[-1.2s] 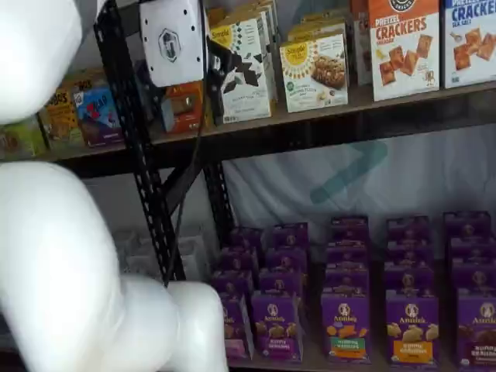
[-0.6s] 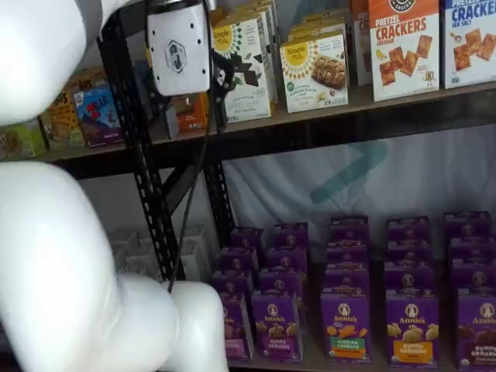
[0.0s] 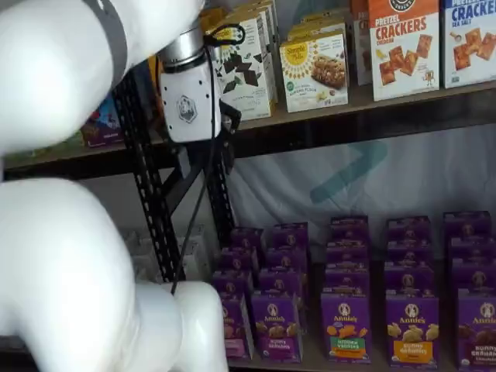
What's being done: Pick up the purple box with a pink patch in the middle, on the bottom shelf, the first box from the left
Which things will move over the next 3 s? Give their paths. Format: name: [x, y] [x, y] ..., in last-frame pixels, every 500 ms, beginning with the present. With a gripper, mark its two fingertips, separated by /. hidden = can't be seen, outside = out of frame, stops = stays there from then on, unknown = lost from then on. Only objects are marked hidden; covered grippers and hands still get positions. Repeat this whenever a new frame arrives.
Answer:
gripper: [187, 170]/[227, 167] [194, 215]/[231, 212] [197, 256]/[232, 256] [202, 287]/[234, 285] [204, 299]/[234, 297] [202, 299]/[230, 297] [204, 294]/[231, 293]

